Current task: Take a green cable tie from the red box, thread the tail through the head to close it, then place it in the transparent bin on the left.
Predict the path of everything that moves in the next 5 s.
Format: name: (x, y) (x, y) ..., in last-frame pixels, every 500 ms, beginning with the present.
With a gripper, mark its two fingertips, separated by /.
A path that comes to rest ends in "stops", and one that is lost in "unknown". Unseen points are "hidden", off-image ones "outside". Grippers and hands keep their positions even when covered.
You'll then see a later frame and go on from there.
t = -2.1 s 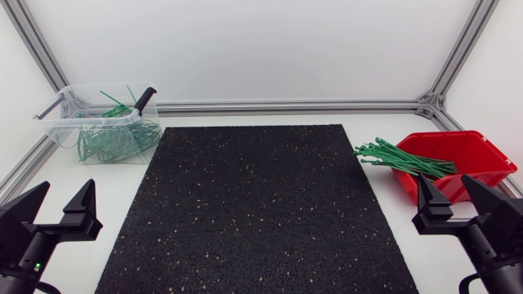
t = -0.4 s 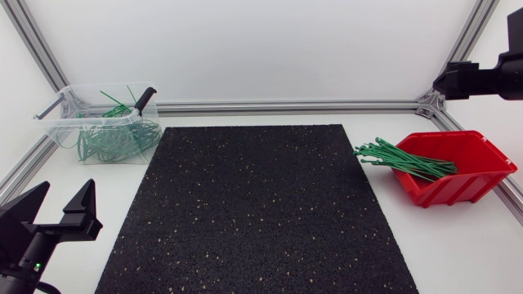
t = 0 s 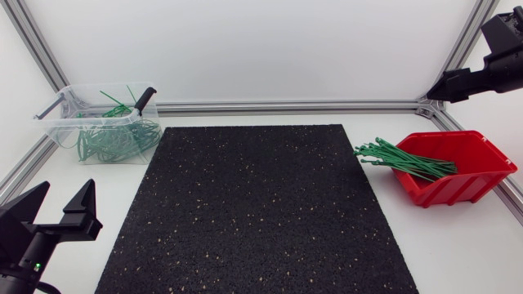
green cable tie: (412, 169) (412, 169) (412, 169) (412, 169) (412, 169) (413, 170) (418, 173) (422, 174) (424, 183) stops
robot's right gripper: (422, 97)/(459, 88) (411, 140)/(427, 114) (402, 166)/(406, 138) (393, 177)/(393, 152) (389, 171)/(388, 157) (384, 168)/(383, 162) (388, 162)/(388, 159) (402, 169)/(402, 166) (385, 208)/(382, 194) (406, 199)/(400, 164) (404, 208)/(396, 185)

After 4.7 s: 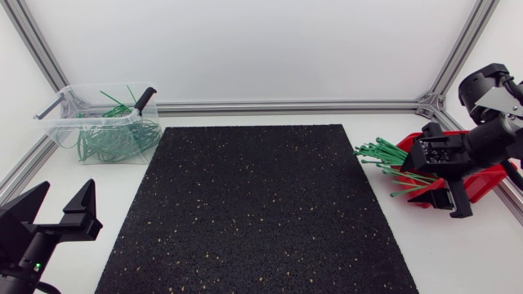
green cable tie: (426, 185) (426, 184) (428, 182) (427, 172) (404, 163) (357, 188) (321, 222) (311, 237) (301, 268) stops
robot's left gripper: (50, 183)/(98, 181) (50, 183)/(98, 181) (50, 183)/(98, 181) (50, 183)/(99, 181) (54, 183)/(101, 182) (56, 182)/(104, 182) (61, 183)/(107, 183) (61, 183)/(107, 183) (61, 183)/(108, 183) (83, 191)/(123, 194) (114, 190)/(146, 196)
robot's right gripper: (407, 205)/(399, 172) (400, 204)/(395, 187) (399, 200)/(398, 197) (401, 182)/(401, 181) (376, 152)/(376, 152) (316, 171)/(316, 171) (281, 189)/(281, 189) (263, 203)/(264, 201) (264, 226)/(273, 204) (246, 252)/(256, 219) (240, 256)/(248, 229)

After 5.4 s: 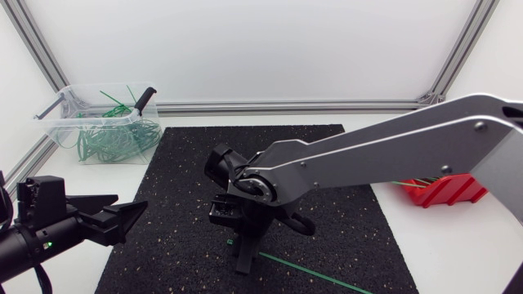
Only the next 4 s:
green cable tie: (301, 268) (302, 267) (304, 256) (298, 223) (289, 197) (283, 179) (276, 163) (269, 159) (264, 157)
robot's left gripper: (119, 197)/(150, 204) (121, 197)/(151, 205) (119, 191)/(149, 202) (135, 173)/(158, 185) (166, 152)/(187, 156) (196, 125)/(214, 123) (207, 130)/(225, 124) (211, 111)/(226, 101) (213, 104)/(226, 96)
robot's right gripper: (239, 256)/(244, 236) (240, 251)/(242, 244) (242, 245)/(243, 243) (245, 199)/(245, 198) (240, 164)/(241, 162) (235, 141)/(237, 139) (233, 111)/(235, 110) (224, 105)/(226, 103) (219, 104)/(221, 103)

